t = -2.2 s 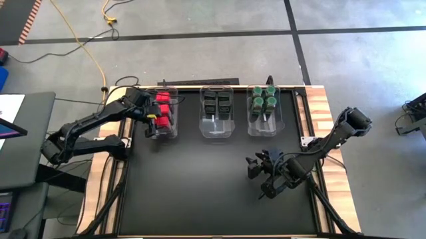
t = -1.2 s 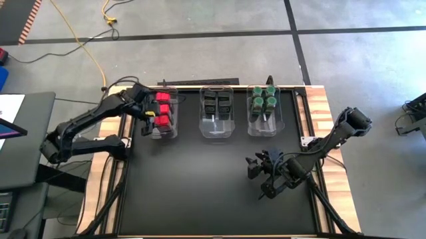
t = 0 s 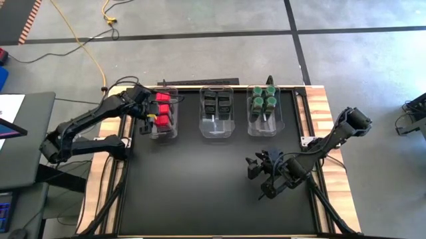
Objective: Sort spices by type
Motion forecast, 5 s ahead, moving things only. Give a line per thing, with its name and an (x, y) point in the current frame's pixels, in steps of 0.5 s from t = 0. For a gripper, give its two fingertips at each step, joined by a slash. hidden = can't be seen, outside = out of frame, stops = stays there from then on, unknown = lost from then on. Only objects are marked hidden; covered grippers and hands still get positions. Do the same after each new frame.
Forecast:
robot's left gripper: (157, 112)/(157, 123) (156, 112)/(157, 123) (156, 107)/(158, 118) (162, 93)/(166, 105) (178, 104)/(176, 117) (192, 123)/(189, 135) (194, 125)/(192, 137) (195, 128)/(193, 140) stops
robot's right gripper: (246, 158)/(255, 154) (246, 158)/(255, 154) (245, 158)/(255, 154) (243, 152)/(253, 149) (222, 133)/(230, 125) (226, 130)/(229, 119) (255, 141)/(255, 130) (260, 140)/(261, 129) (269, 141)/(269, 131) (267, 144)/(267, 134) (267, 145)/(266, 134)

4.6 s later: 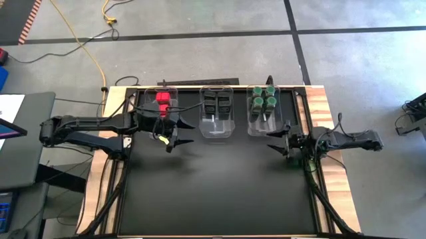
robot's left gripper: (195, 129)/(193, 141) (195, 129)/(193, 141) (195, 129)/(193, 141) (195, 130)/(193, 142) (191, 135)/(189, 147) (178, 144)/(175, 156) (164, 144)/(159, 156) (168, 144)/(165, 156) stops

